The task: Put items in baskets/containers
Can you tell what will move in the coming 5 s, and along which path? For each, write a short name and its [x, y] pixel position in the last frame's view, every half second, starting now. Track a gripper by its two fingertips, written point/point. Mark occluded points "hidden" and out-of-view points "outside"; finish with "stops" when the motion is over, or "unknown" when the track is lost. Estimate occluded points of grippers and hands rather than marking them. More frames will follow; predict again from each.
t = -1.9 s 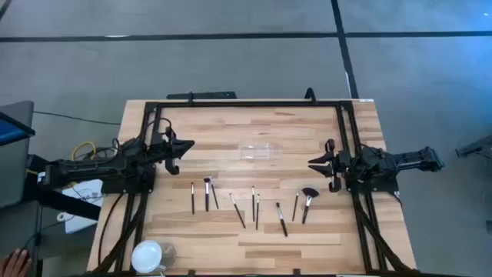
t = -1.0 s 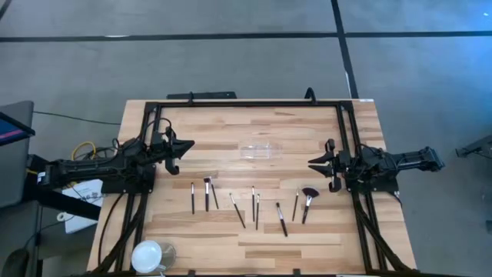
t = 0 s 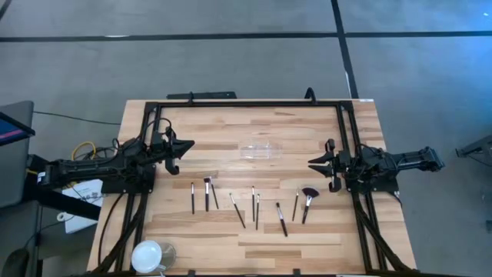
robot's left gripper: [195, 142]/[195, 142] [195, 143]/[195, 143] [195, 142]/[195, 142] [194, 141]/[194, 141] [194, 141]/[194, 141] [192, 134]/[192, 134] [194, 135]/[194, 135] [201, 133]/[201, 136] [210, 128]/[212, 134] stops

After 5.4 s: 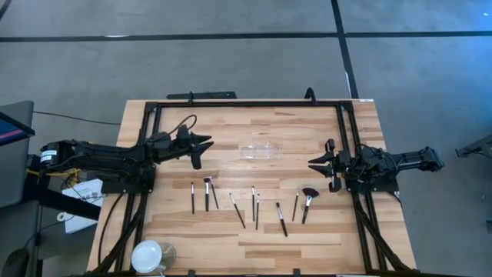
robot's right gripper: [308, 166]/[308, 162] [308, 166]/[308, 162] [308, 166]/[308, 162] [308, 166]/[308, 162] [308, 163]/[308, 160] [312, 155]/[312, 152] [315, 148]/[314, 145] [290, 200]/[291, 199] [310, 209]/[313, 209] [313, 201]/[316, 201] [306, 200]/[309, 200]

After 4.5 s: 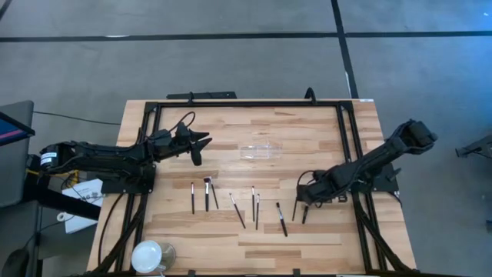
fan makeup brush: [309, 205] [307, 207] [308, 207] [309, 205] [309, 204] [312, 203] hidden hidden [289, 139] [293, 136] [294, 136]
robot's right gripper: [313, 201]/[316, 201] [306, 200]/[309, 200] [307, 201]/[310, 201] [304, 194]/[309, 193] [305, 199]/[312, 197] [306, 194]/[311, 192] [302, 181]/[304, 180] [283, 138]/[283, 138] [277, 128]/[279, 127] [297, 126]/[304, 122] [295, 140]/[299, 137]

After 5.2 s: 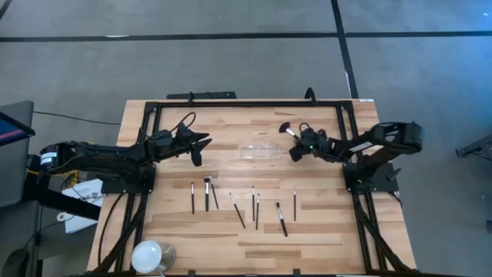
fan makeup brush: [294, 136] [292, 134] [278, 132] [254, 132] [237, 132] [235, 130] [233, 132] [230, 136] [231, 137] stops
robot's left gripper: [210, 135]/[212, 139] [210, 135]/[212, 140] [215, 145]/[215, 150] [227, 142]/[227, 147] [229, 133]/[230, 138] [228, 129]/[229, 134] [226, 127]/[228, 132] [227, 126]/[228, 128] [227, 126]/[227, 126] [236, 133]/[236, 133] [241, 135]/[242, 136]
robot's right gripper: [294, 143]/[298, 139] [293, 142]/[294, 141] [283, 132]/[284, 131] [256, 138]/[257, 136] [237, 137]/[238, 135] [237, 135]/[238, 134] [233, 138]/[234, 136] [231, 140]/[233, 138] [243, 138]/[247, 132] [279, 132]/[287, 126] [273, 144]/[278, 139]

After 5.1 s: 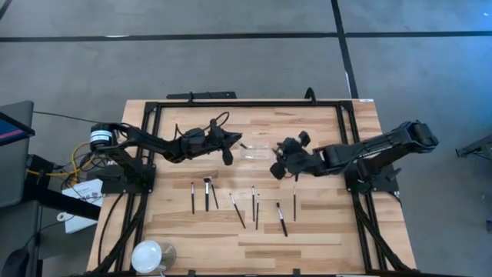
fan makeup brush: [233, 139] [240, 147] stops
robot's left gripper: [241, 135]/[242, 137] [241, 132]/[242, 136] [241, 132]/[242, 136] [240, 132]/[242, 135] [240, 132]/[242, 135] [246, 152]/[246, 156] [246, 152]/[246, 156] [246, 150]/[246, 154] [246, 151]/[246, 155] [247, 170]/[247, 174] [245, 189]/[244, 194]
robot's right gripper: [272, 150]/[276, 145] [277, 184]/[282, 180] [291, 199]/[296, 197] [291, 192]/[296, 190] [291, 186]/[292, 185] [282, 179]/[282, 179] [279, 176]/[283, 174] [282, 180]/[285, 178] [279, 184]/[283, 181] [281, 187]/[283, 185] [275, 192]/[275, 191]

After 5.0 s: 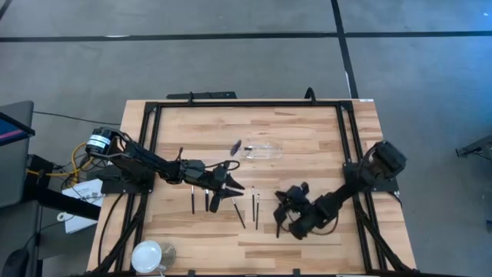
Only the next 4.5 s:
thin makeup brush: hidden [262, 185] [249, 173] [244, 158] [239, 160] [233, 161] [228, 162] [228, 162] [229, 159] [230, 154]
robot's left gripper: [245, 189]/[244, 194] [246, 185]/[245, 190] [247, 174]/[247, 179] [246, 166]/[246, 171] [247, 162]/[247, 167] [247, 163]/[246, 168] [247, 163]/[246, 168] [246, 166]/[246, 168] [247, 164]/[247, 164] [247, 153]/[247, 154]
robot's right gripper: [275, 192]/[275, 191] [259, 181]/[259, 180] [245, 171]/[246, 170] [243, 156]/[243, 155] [229, 154]/[229, 153] [227, 158]/[227, 158] [226, 160]/[226, 159] [225, 162]/[226, 161] [226, 160]/[226, 159] [227, 151]/[227, 151]

